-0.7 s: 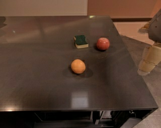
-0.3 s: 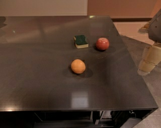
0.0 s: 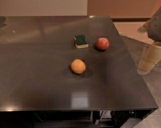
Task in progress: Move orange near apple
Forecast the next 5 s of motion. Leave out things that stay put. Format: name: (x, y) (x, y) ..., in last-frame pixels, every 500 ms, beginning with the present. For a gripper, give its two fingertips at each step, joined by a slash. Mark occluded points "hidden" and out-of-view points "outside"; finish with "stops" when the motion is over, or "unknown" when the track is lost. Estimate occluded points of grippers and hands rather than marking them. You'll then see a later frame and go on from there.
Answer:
orange: (78, 66) (78, 66) (78, 66) (78, 66) (78, 66) (78, 67) (78, 68) (79, 67) (86, 63) (96, 58) (105, 53)
robot gripper: (142, 72)/(139, 31) (127, 71)/(123, 32) (113, 73)/(110, 36) (101, 76)/(99, 41) (89, 78)/(88, 46) (85, 77)/(85, 52) (81, 76)/(81, 58) (79, 74)/(79, 61) (86, 70)/(86, 56) (95, 64)/(96, 51) (103, 58)/(106, 48)

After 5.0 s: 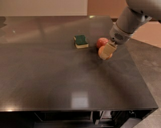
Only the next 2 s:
orange: (105, 53) (108, 52) (110, 52) (111, 52) (112, 53)
robot gripper: (103, 58)/(106, 48) (106, 57)/(109, 47) (108, 57)/(111, 47) (109, 57)/(112, 48) (110, 57)/(113, 48)

